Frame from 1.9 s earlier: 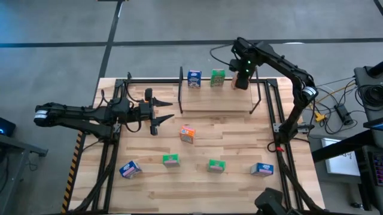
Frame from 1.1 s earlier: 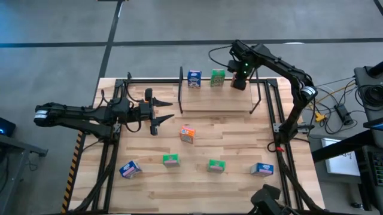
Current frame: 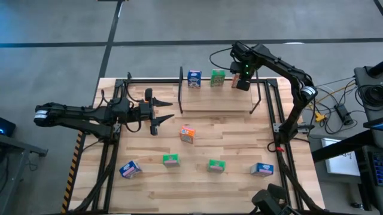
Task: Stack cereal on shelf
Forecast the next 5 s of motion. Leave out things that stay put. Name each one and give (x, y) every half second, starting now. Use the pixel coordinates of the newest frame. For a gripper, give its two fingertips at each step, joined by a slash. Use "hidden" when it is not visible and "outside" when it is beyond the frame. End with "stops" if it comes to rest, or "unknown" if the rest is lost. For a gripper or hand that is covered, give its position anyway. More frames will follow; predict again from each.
orange cereal box: (187, 134) (187, 134) (187, 134) (187, 134) (187, 134) (187, 134) (187, 134) (187, 134) (188, 134) (197, 122) (213, 100)
robot's left gripper: (173, 105)/(174, 114) (173, 105)/(174, 114) (173, 107)/(174, 115) (180, 113)/(182, 120) (188, 116)/(190, 123) (185, 128)/(186, 135) (190, 128)/(190, 139) (190, 127)/(189, 138) (190, 130)/(189, 135) (200, 124)/(200, 129) (213, 90)/(214, 95)
robot's right gripper: (243, 79)/(243, 79) (243, 80)/(243, 79) (221, 92)/(221, 92) (215, 111)/(215, 111) (221, 112)/(221, 112) (228, 112)/(228, 112) (228, 113)/(228, 112) (228, 113)/(228, 113) (228, 113)/(228, 113) (228, 115)/(228, 115) (234, 115)/(234, 115)

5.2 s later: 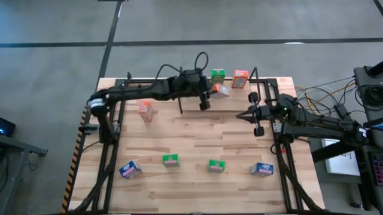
robot's left gripper: (215, 87)/(216, 91) (223, 89)/(224, 94) (224, 88)/(226, 95) (220, 89)/(222, 98) (206, 109)/(206, 120) (173, 99)/(175, 111) (155, 99)/(157, 110) stops
robot's right gripper: (236, 117)/(236, 116) (236, 117)/(236, 117) (236, 117)/(236, 117) (236, 114)/(236, 114) (235, 108)/(235, 108) (232, 104)/(233, 104) (222, 100)/(223, 100) (220, 91)/(220, 91) (218, 90)/(218, 90) (221, 95)/(221, 88) (221, 98)/(220, 89)

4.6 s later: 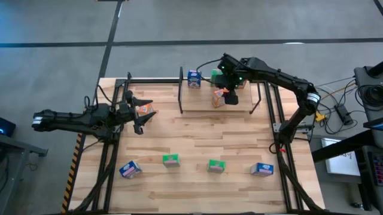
orange cereal box: (220, 97) (220, 97) (220, 97) (220, 97) (224, 95) (228, 92) (233, 90) (237, 89) stops
robot's right gripper: (221, 96)/(221, 87) (221, 98)/(220, 89) (220, 98)/(219, 90) (221, 95)/(221, 86) (222, 98)/(221, 89) (223, 97)/(223, 91) (233, 89)/(233, 84) (240, 89)/(240, 84) stops

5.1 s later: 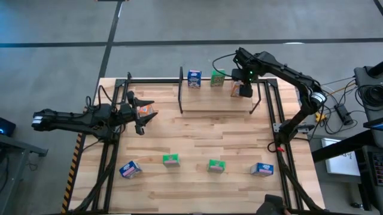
robot's left gripper: (155, 102)/(157, 112) (155, 102)/(157, 112) (155, 102)/(157, 112) (155, 102)/(157, 112) (155, 102)/(157, 112) (155, 102)/(157, 112) (155, 102)/(157, 112) (154, 97)/(159, 106) (164, 102)/(168, 111) (145, 106)/(153, 110) (138, 106)/(146, 110)
robot's right gripper: (241, 89)/(242, 81) (238, 87)/(240, 79) (229, 81)/(230, 77) (228, 83)/(228, 82) (232, 84)/(232, 83) (232, 84)/(232, 84) (232, 86)/(232, 86) (222, 92)/(222, 92) (216, 106)/(216, 106) (216, 120)/(216, 120) (215, 120)/(215, 120)

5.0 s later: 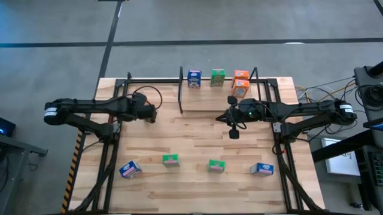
orange cereal box: (146, 110) (146, 110) (146, 110) (146, 110) (146, 110) (146, 111) (148, 110) (155, 110) (174, 108) (198, 102) (214, 97)
robot's left gripper: (138, 106)/(146, 110) (138, 105)/(147, 109) (141, 107)/(149, 110) (140, 105)/(149, 107) (139, 105)/(150, 108) (141, 107)/(151, 110) (143, 107)/(150, 109) (151, 105)/(157, 108) (166, 103)/(171, 108) (193, 98)/(197, 105) (213, 94)/(215, 101)
robot's right gripper: (215, 120)/(215, 120) (216, 120)/(216, 120) (216, 121)/(216, 121) (216, 121)/(216, 121) (217, 121)/(216, 121) (217, 121)/(216, 121) (217, 121)/(217, 121) (221, 123)/(221, 123) (229, 125)/(229, 125) (234, 127)/(234, 127) (240, 129)/(240, 129)

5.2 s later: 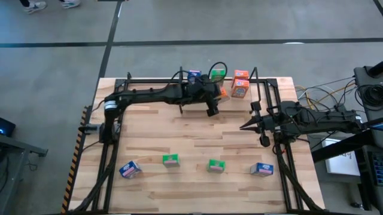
robot's left gripper: (218, 91)/(220, 98) (220, 92)/(222, 98) (219, 92)/(222, 101) (213, 92)/(215, 101) (201, 100)/(204, 110) (180, 105)/(183, 116) (169, 101)/(172, 111) stops
robot's right gripper: (240, 129)/(240, 129) (240, 129)/(240, 129) (240, 129)/(240, 129) (239, 125)/(238, 125) (237, 125)/(237, 125) (232, 114)/(232, 114) (228, 103)/(228, 103) (221, 94)/(221, 94) (220, 99)/(220, 92) (221, 99)/(220, 88) (222, 99)/(221, 92)

